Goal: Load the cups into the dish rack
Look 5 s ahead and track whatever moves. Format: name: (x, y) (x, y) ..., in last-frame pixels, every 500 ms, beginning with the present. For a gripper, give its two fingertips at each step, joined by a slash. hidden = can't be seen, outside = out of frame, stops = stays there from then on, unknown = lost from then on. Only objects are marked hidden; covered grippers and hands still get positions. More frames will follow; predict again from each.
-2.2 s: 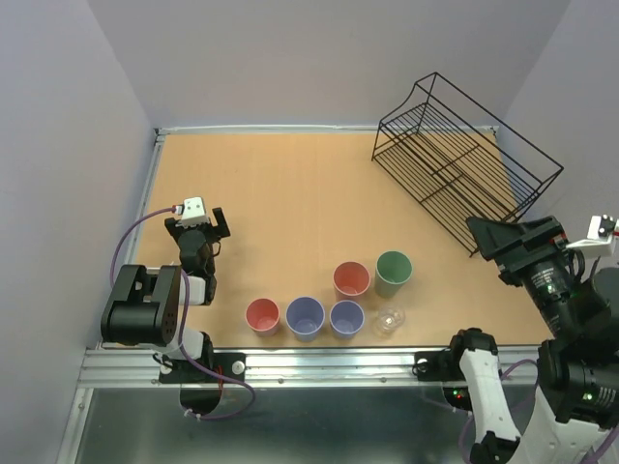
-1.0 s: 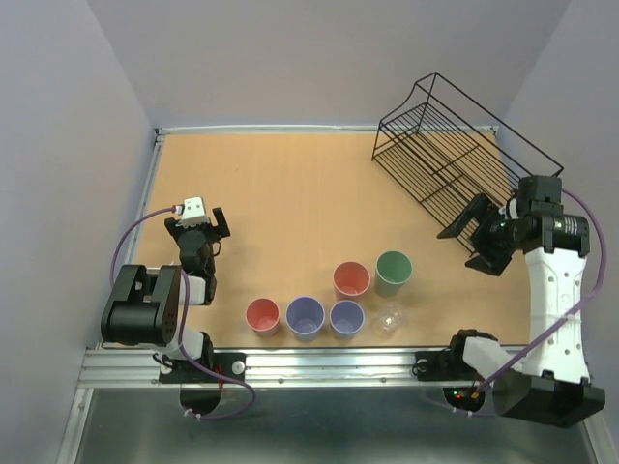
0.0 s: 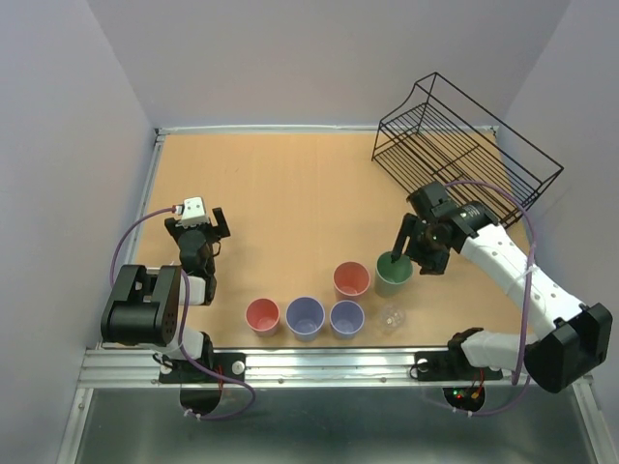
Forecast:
tall green cup: (393, 273) (392, 271) (391, 252) (397, 185) (397, 153) (390, 156) (383, 160) (377, 157) (371, 155) (343, 148) (299, 148)
robot's left gripper: (186, 218)/(216, 212) (186, 218)/(216, 212) (169, 156)/(204, 148) (230, 104)/(259, 98) (318, 147)/(322, 141) (348, 159)/(339, 158) (353, 151)/(347, 147) (357, 142)/(350, 138) (361, 138)/(355, 134) (323, 129)/(331, 124) (269, 138)/(289, 133)
robot's right gripper: (395, 262)/(421, 272) (402, 271)/(408, 273) (411, 266)/(411, 266) (418, 193)/(418, 193) (417, 169)/(417, 169) (404, 171)/(404, 171) (402, 177)/(402, 177) (395, 176)/(395, 176) (390, 172)/(390, 172) (393, 160)/(405, 173) (393, 126)/(415, 142)

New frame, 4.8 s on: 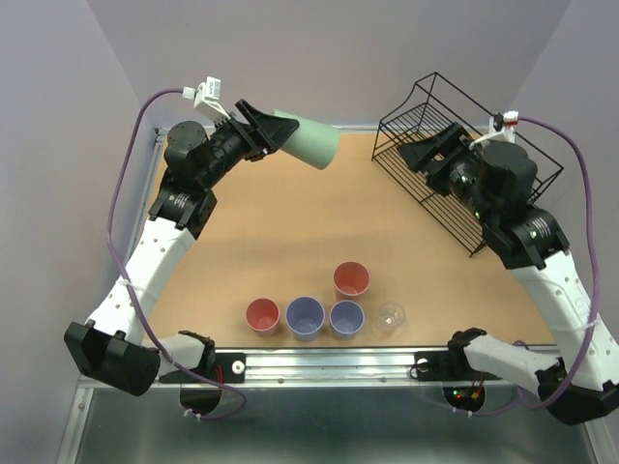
tall green cup: (307, 139) (290, 159) (282, 166) (280, 168) (281, 166) (281, 166) (284, 163) (286, 140) (306, 118) (338, 126) (338, 119)
black wire dish rack: (462, 163) (462, 163) (462, 163) (461, 164) (421, 189) (393, 185) (386, 185) stops
robot's left gripper: (281, 128)/(298, 122) (261, 145)/(282, 140) (254, 154)/(276, 147) (251, 156)/(273, 149) (253, 154)/(275, 146) (253, 154)/(275, 146) (253, 153)/(276, 145) (256, 125)/(281, 119) (283, 93)/(309, 91) (322, 109)/(348, 114) (321, 103)/(347, 109)
robot's right gripper: (400, 145)/(419, 160) (413, 124)/(433, 138) (405, 142)/(427, 151) (404, 144)/(410, 145) (383, 144)/(383, 144) (336, 151)/(336, 151) (308, 155)/(332, 158) (322, 121)/(351, 124) (388, 133)/(423, 138) (416, 174)/(451, 184) (423, 189)/(459, 201)

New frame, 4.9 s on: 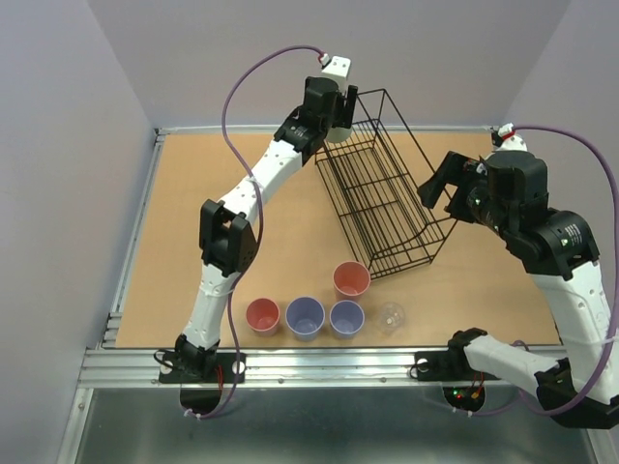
robot's left gripper: (321, 103)/(346, 109) (325, 102)/(350, 108) (329, 104)/(353, 111) (328, 109)/(352, 118) (334, 113)/(357, 123) (327, 115)/(356, 127) (317, 109)/(347, 118) (288, 84)/(325, 86) (279, 136)/(314, 138) (272, 156)/(306, 159) (287, 178)/(314, 179)
robot's right gripper: (423, 188)/(458, 200) (419, 190)/(455, 201) (419, 193)/(455, 204) (419, 197)/(455, 209) (418, 200)/(453, 213) (416, 203)/(451, 216) (412, 203)/(447, 216) (391, 199)/(423, 209) (351, 254)/(383, 257) (350, 278)/(384, 288) (369, 284)/(394, 292)

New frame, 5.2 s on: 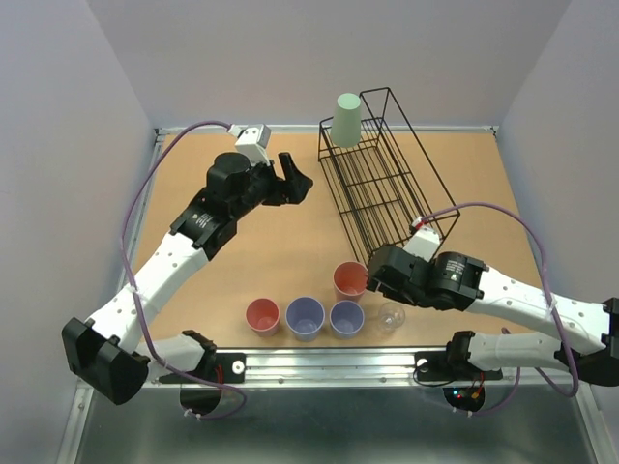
tall pink cup: (351, 282) (350, 282) (349, 282) (341, 271) (338, 204) (388, 153) (342, 149) (335, 160) (329, 157) (319, 138) (326, 126)
robot's left gripper: (284, 181)/(312, 182) (277, 193)/(305, 193) (272, 197)/(299, 198) (274, 198)/(302, 199) (275, 155)/(302, 150) (308, 169)/(305, 157) (329, 163)/(316, 155) (317, 153)/(303, 142) (314, 140)/(301, 130) (296, 108)/(295, 97) (311, 99)/(329, 93)
robot's right gripper: (371, 280)/(395, 288) (365, 267)/(382, 273) (362, 280)/(370, 282) (363, 280)/(363, 280) (359, 206)/(359, 206) (407, 161)/(407, 161) (365, 155)/(365, 155) (355, 166)/(355, 166) (348, 162)/(349, 162) (359, 180)/(376, 186) (450, 206)/(461, 218)

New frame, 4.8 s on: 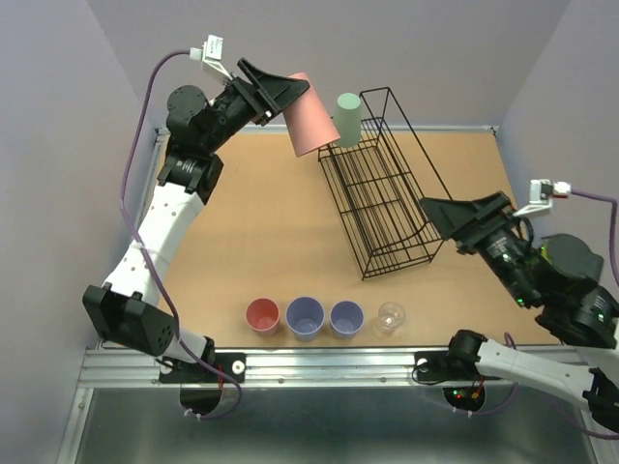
tall pink cup: (309, 116) (353, 141) (356, 141) (359, 141) (355, 142) stops
robot's left gripper: (297, 91)/(308, 82) (341, 112)/(363, 115) (350, 109)/(374, 123) (352, 115)/(374, 129) (348, 121)/(369, 134) (344, 117)/(365, 128) (343, 116)/(366, 128) (340, 121)/(366, 135) (334, 109)/(362, 126) (290, 151)/(322, 151) (242, 223)/(271, 215)
robot's right gripper: (421, 196)/(434, 206) (438, 209)/(456, 221) (449, 214)/(466, 226) (451, 215)/(467, 228) (445, 218)/(461, 232) (442, 220)/(457, 234) (442, 221)/(458, 235) (445, 223)/(460, 237) (450, 227)/(465, 240) (378, 235)/(402, 239) (306, 275)/(328, 268)

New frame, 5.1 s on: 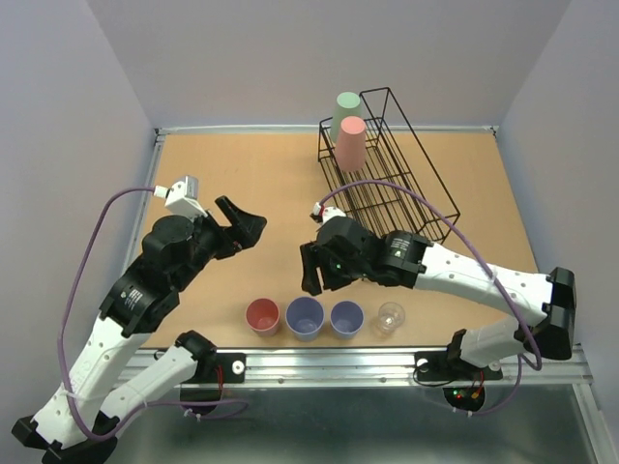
tall purple cup: (305, 318) (305, 318) (296, 323) (322, 289) (377, 224) (415, 199) (403, 192) (398, 184) (388, 192) (381, 194) (375, 177)
robot's left gripper: (238, 229)/(267, 219) (234, 242)/(262, 231) (234, 245)/(262, 234) (236, 235)/(266, 226) (273, 201)/(298, 198) (326, 167)/(325, 177) (353, 173)/(346, 183) (374, 176)/(362, 181) (380, 168)/(364, 164) (380, 160)/(362, 155) (377, 155)/(357, 147)
robot's right gripper: (304, 285)/(325, 277) (299, 313)/(318, 303) (310, 312)/(311, 311) (330, 282)/(330, 282) (422, 222)/(422, 222) (439, 206)/(439, 206) (430, 200)/(430, 200) (418, 196)/(418, 196) (407, 204)/(407, 204) (407, 202)/(407, 202) (406, 187)/(406, 187)

